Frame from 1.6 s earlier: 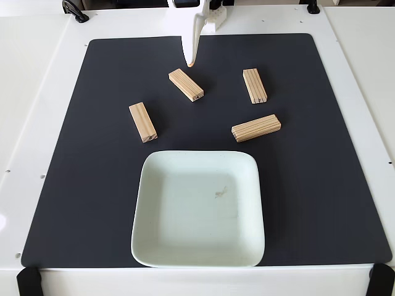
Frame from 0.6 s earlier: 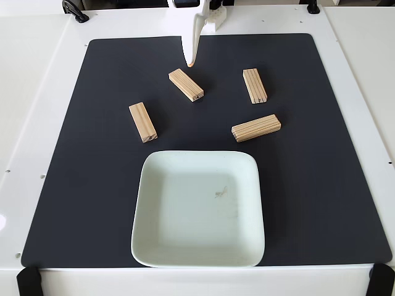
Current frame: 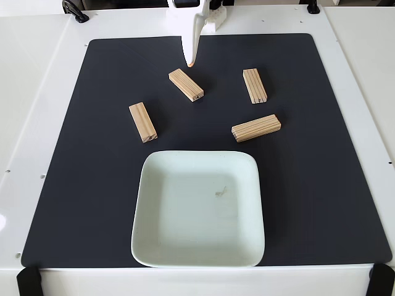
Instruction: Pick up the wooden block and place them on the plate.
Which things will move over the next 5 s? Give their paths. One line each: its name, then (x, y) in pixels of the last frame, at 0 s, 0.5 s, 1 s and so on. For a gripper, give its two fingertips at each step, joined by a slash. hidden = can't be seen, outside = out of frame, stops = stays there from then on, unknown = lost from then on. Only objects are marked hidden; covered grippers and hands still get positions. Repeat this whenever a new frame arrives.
gripper: (190, 69)/(190, 69) (190, 69)/(190, 69) (205, 63)/(205, 63) (244, 9)/(244, 9) outside (263, 11)/(263, 11) (246, 49)/(252, 48) (237, 72)/(269, 68) (238, 86)/(269, 82) (241, 89)/(271, 85) (242, 90)/(271, 86)

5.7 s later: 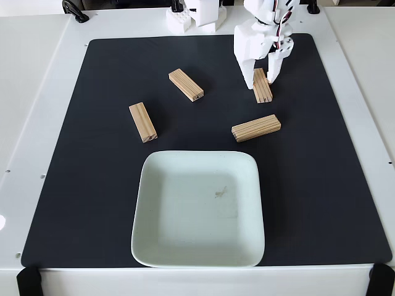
wooden block with fine grain: (262, 85) (283, 59) (299, 39) hidden (254, 121) (211, 214) (201, 226) (198, 227) (204, 223) stops
gripper: (245, 97)/(257, 95) (246, 95)/(255, 94) (298, 23)/(312, 17) outside (243, 139)/(246, 132) (212, 220)/(212, 222) (205, 232)/(204, 236) (202, 233)/(201, 237) (202, 233)/(199, 246) (205, 192)/(205, 192) (230, 108)/(230, 108)

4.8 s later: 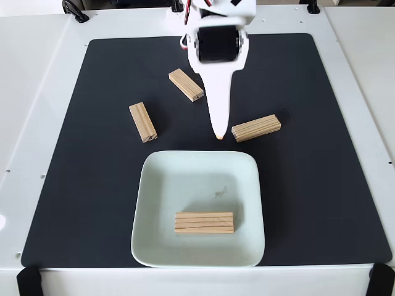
gripper: (220, 141)/(220, 141) (238, 66)/(238, 66) (185, 69)/(185, 69) (162, 73)/(162, 73) (139, 98)/(139, 98) (144, 108)/(144, 108) (145, 110)/(129, 116) (150, 111)/(125, 122) (153, 120)/(128, 130) (152, 123)/(128, 133) (152, 126)/(139, 131)

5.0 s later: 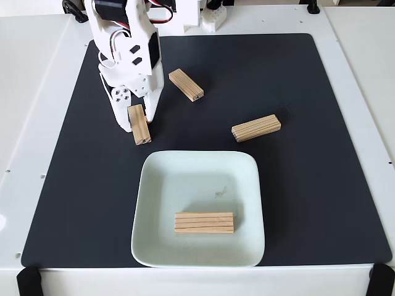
wooden block with pale grain: (139, 125) (149, 110) (169, 64) (190, 6) (184, 131) (205, 224) (217, 220) (201, 220) (197, 225) (197, 231) (197, 236)
gripper: (152, 126)/(139, 131) (152, 124)/(144, 128) (180, 54)/(173, 56) (190, 20)/(186, 11) (188, 138)/(183, 134) (207, 225)/(206, 227) (218, 222)/(218, 226) (206, 223)/(205, 226) (200, 224)/(198, 230) (200, 223)/(196, 235) (208, 211)/(208, 211)

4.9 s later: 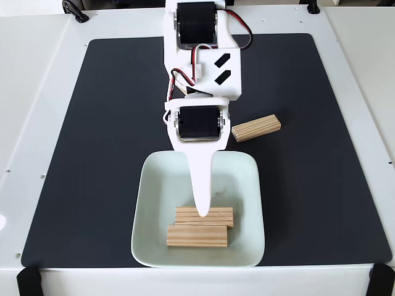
wooden block with striped grain: (256, 128) (256, 128) (256, 128) (256, 128) (256, 128) (256, 128) (256, 128) (256, 128) (256, 128) (254, 126) (260, 76)
gripper: (204, 215)/(204, 216) (223, 168)/(223, 168) (245, 93)/(245, 93) (257, 117)/(258, 118) (250, 109)/(262, 125) (248, 116)/(259, 132) (248, 117)/(258, 133) (251, 127)/(261, 143) (251, 127)/(255, 133) (250, 126)/(254, 132) (252, 76)/(257, 79)

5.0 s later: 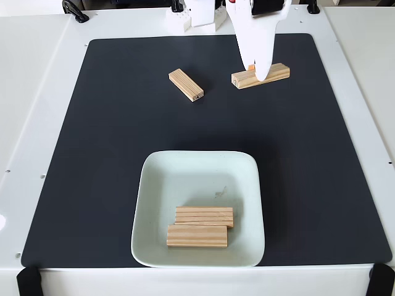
wooden block with striped grain: (260, 76) (246, 121) (234, 153) (221, 185) (209, 217) stops
gripper: (252, 76)/(257, 79) (235, 120)/(238, 121) (193, 188)/(193, 191) (200, 191)/(200, 194) (197, 192)/(198, 208) (204, 189)/(205, 201) (205, 177)/(205, 177) (217, 85)/(217, 85) (203, 34)/(203, 34) (185, 24)/(185, 24) (183, 67)/(183, 67)

